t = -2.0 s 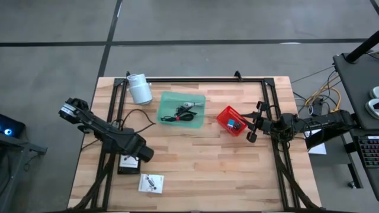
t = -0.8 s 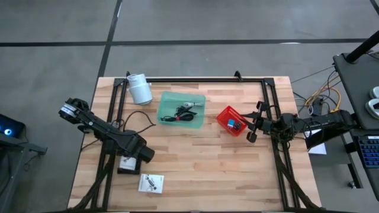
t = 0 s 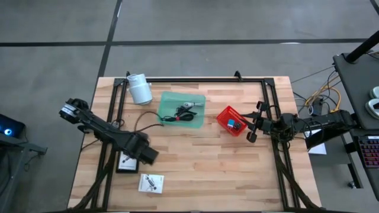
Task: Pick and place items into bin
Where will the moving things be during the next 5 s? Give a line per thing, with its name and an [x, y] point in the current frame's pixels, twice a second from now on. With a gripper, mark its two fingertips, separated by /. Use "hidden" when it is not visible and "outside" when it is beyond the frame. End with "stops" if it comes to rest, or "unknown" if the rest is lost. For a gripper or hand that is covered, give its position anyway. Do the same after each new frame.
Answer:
white illustrated booklet: [151, 183] [151, 183] [151, 183] [151, 183] [151, 183] [151, 183] [151, 183] [152, 182] [153, 181] [156, 177] [156, 165]
robot's left gripper: [134, 154]/[139, 157] [160, 172]/[163, 176] [161, 183]/[164, 187] [162, 194]/[163, 200] [151, 197]/[151, 203] [151, 192]/[151, 198] [154, 192]/[154, 198] [154, 189]/[154, 195] [154, 192]/[154, 192] [160, 189]/[160, 189] [168, 175]/[168, 175]

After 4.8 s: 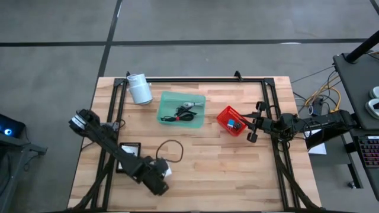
white illustrated booklet: [158, 170] [153, 159] [140, 154] [131, 153] [128, 151] [127, 153] [129, 154] [130, 157] hidden [130, 157] [130, 157]
robot's left gripper: [163, 179]/[163, 179] [162, 165]/[162, 165] [146, 156]/[146, 156] [136, 157]/[136, 157] [134, 153]/[134, 153] [133, 156]/[133, 156] [131, 157]/[133, 158] [132, 158]/[135, 159] [153, 142]/[156, 144] [179, 139]/[180, 143] [170, 125]/[170, 129]

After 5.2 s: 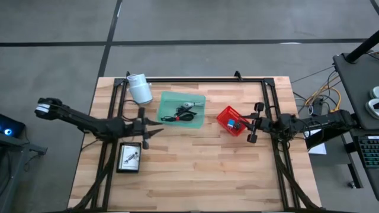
robot's left gripper: [162, 123]/[163, 127] [154, 124]/[154, 124] [150, 125]/[150, 125] [148, 128]/[148, 128] stops
robot's right gripper: [237, 119]/[238, 117] [236, 120]/[236, 118] [235, 123]/[235, 121] [239, 123]/[239, 123] [238, 124]/[238, 124] [241, 123]/[241, 123] [240, 128]/[240, 128] stops

